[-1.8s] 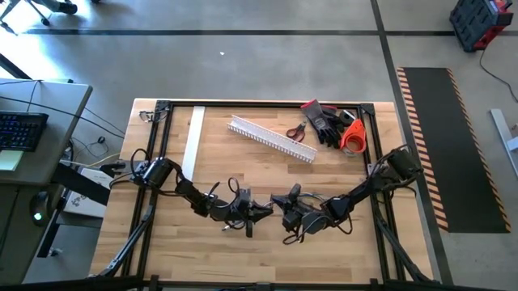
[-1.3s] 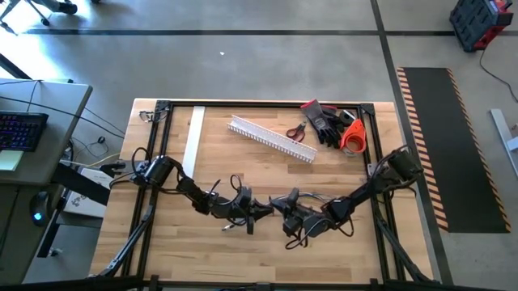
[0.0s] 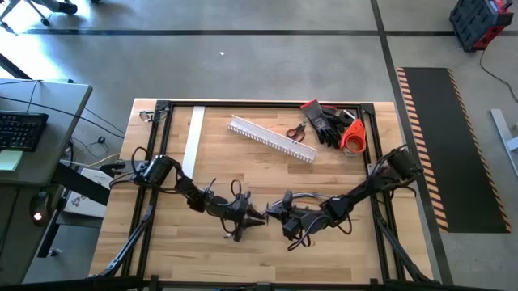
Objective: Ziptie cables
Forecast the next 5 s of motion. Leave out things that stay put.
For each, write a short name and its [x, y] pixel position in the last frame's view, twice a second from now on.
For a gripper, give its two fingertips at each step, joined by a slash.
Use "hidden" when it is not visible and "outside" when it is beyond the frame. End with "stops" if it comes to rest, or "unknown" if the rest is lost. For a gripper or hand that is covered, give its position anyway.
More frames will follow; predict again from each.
robot's left gripper: [265, 220]/[265, 223] [263, 212]/[263, 217] [268, 217]/[267, 221] [268, 218]/[268, 219] [275, 216]/[275, 216] [270, 207]/[270, 207] [267, 212]/[267, 212] [268, 211]/[268, 211] [267, 207]/[267, 214] [272, 209]/[273, 216] [274, 212]/[274, 212]
robot's right gripper: [266, 211]/[266, 211] [263, 218]/[263, 218] [263, 218]/[263, 218] [266, 215]/[265, 212] [285, 208]/[284, 199] [279, 216]/[279, 208] [267, 225]/[267, 217] [266, 212]/[267, 209] [269, 209]/[269, 209] [274, 210]/[274, 210] [276, 212]/[276, 212]

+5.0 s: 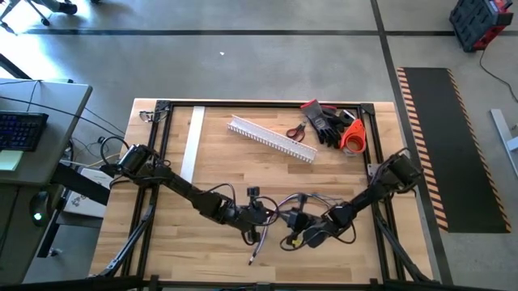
robot's left gripper: [274, 212]/[274, 212] [274, 210]/[274, 210] [274, 206]/[274, 206] [271, 207]/[271, 207] [271, 207]/[271, 207] [271, 209]/[271, 209] [278, 213]/[277, 221] [280, 220]/[278, 227] [280, 223]/[280, 223] [281, 220]/[281, 220] [282, 215]/[281, 216]

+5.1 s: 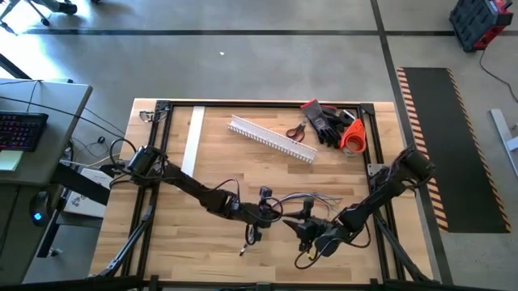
black zip tie: [281, 215] [280, 216] [280, 215] [281, 211] [281, 210] [281, 210] [281, 210] [282, 211] [288, 213] [296, 215] [295, 216]
robot's left gripper: [281, 215]/[281, 215] [280, 214]/[280, 215] [280, 214]/[280, 215] [272, 208]/[272, 208] [272, 207]/[271, 207] [272, 207]/[272, 207] [272, 207]/[272, 207] [273, 207]/[272, 208] [271, 207]/[271, 207] stops
robot's right gripper: [283, 219]/[284, 215] [280, 218]/[281, 212] [282, 216]/[282, 216] [302, 218]/[302, 218] [307, 218]/[307, 217] [277, 216]/[278, 208] [275, 209]/[275, 205] [275, 208]/[275, 206] [297, 220]/[297, 220] [327, 223]/[327, 223] [301, 228]/[301, 223]

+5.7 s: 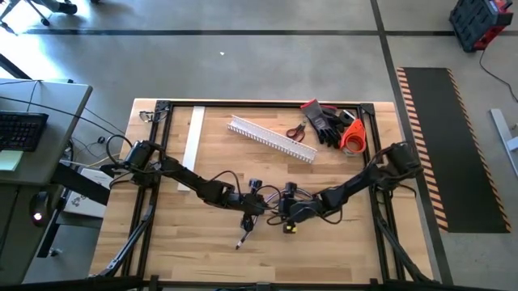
robot's left gripper: [268, 206]/[268, 206] [268, 206]/[268, 206] [268, 206]/[268, 206] [268, 206]/[268, 206] [269, 207]/[269, 207] [268, 207]/[268, 207] [268, 207]/[268, 207] [267, 208]/[267, 208] [266, 205]/[265, 209] [264, 200]/[263, 210] [259, 183]/[261, 191]
robot's right gripper: [271, 211]/[272, 204] [270, 208]/[270, 206] [269, 210]/[270, 205] [272, 207]/[272, 207] [277, 212]/[277, 211] [273, 209]/[274, 201] [270, 209]/[270, 206] [277, 213]/[277, 213] [278, 215]/[278, 215] [279, 220]/[280, 211] [285, 205]/[286, 192]

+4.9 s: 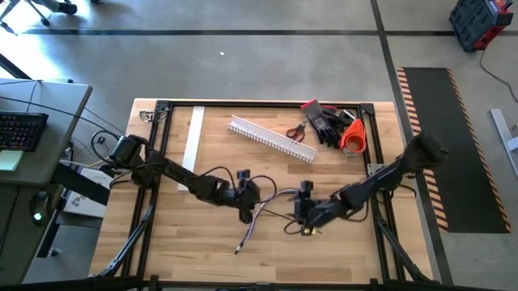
black zip tie: [290, 220] [290, 220] [290, 220] [290, 220] [290, 220] [291, 218] [293, 217] [284, 217] [271, 214] [275, 235] [279, 243]
white slotted cable duct: [272, 139] [272, 139] [271, 145] [268, 159] [262, 172] [260, 178] stops
robot's left gripper: [261, 191]/[262, 199] [246, 182]/[249, 187] [247, 193]/[249, 198] [251, 223]/[251, 228] [243, 233]/[243, 237] [248, 231]/[251, 240] [247, 233]/[249, 238] [238, 234]/[238, 234] [228, 228]/[228, 228] [227, 227]/[228, 232] [226, 232]/[229, 244]
robot's right gripper: [286, 212]/[286, 201] [274, 169]/[276, 156] [279, 157]/[280, 146] [275, 178]/[275, 178] [275, 184]/[273, 179] [286, 185]/[283, 172] [298, 208]/[296, 196] [299, 201]/[300, 190] [302, 206]/[302, 200] [303, 207]/[303, 206] [303, 206]/[303, 206]

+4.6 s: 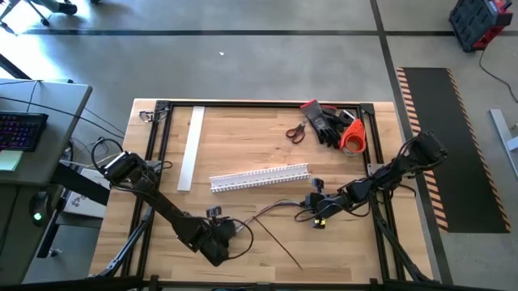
multicoloured cable bundle: [274, 210] [274, 212] [276, 216] [274, 205] [272, 189] [276, 192] [282, 200] [289, 208] [292, 214] [286, 216] [279, 213]
black zip tie: [277, 241] [279, 243] [283, 249] [277, 241] [276, 224] [279, 230] [280, 242] [284, 249] [286, 251] [276, 248] [266, 246]
robot's left gripper: [230, 228]/[231, 235] [222, 237]/[225, 248] [214, 251]/[214, 253] [212, 238]/[212, 238] [202, 199]/[202, 200] [220, 211]/[220, 214] [225, 205]/[228, 216] [232, 204]/[233, 216] [232, 217]/[232, 218] [227, 210]/[227, 210] [225, 205]/[225, 205]
robot's right gripper: [303, 207]/[303, 206] [303, 206]/[303, 206] [306, 208]/[306, 208] [306, 201]/[306, 201] [304, 177]/[304, 177] [306, 178]/[306, 178] [312, 194]/[312, 194] [315, 202]/[315, 202] [321, 213]/[321, 212] [320, 235]/[322, 223] [309, 230]/[307, 216]

